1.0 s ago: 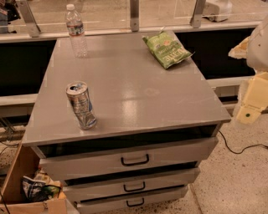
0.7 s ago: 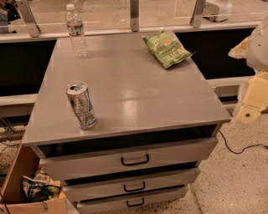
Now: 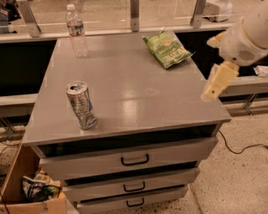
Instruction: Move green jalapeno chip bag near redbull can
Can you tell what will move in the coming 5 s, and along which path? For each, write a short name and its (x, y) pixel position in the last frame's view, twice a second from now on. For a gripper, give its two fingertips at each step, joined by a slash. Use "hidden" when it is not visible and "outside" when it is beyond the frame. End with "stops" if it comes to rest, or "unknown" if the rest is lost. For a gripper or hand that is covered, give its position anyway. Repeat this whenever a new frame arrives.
green jalapeno chip bag: (167, 49) (167, 49) (167, 49) (167, 49) (167, 49) (168, 48) (169, 47) (168, 45) (165, 41) (156, 46) (148, 58)
robot gripper: (206, 99)/(207, 43) (185, 81)/(190, 34) (170, 69)/(180, 29) (164, 62)/(175, 31) (161, 57)/(172, 33) (162, 56)/(171, 37) (162, 54)/(169, 40) (163, 52)/(168, 42) (163, 46)/(166, 40) (160, 50)/(161, 44) (154, 63)/(155, 56)

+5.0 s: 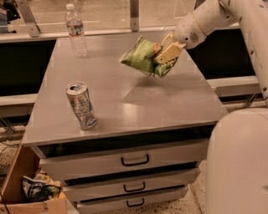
green jalapeno chip bag: (148, 58) (140, 70) (130, 79) (123, 85) (118, 90) (117, 91) (117, 92) stops
robot gripper: (154, 63)/(155, 56) (145, 73)/(146, 67) (136, 82)/(136, 75) (128, 89)/(128, 81) (122, 93)/(123, 86) (121, 94)/(122, 86) (120, 95)/(121, 87) (121, 99)/(120, 87) (128, 105)/(121, 79) (144, 90)/(142, 57) (161, 74)/(162, 34)

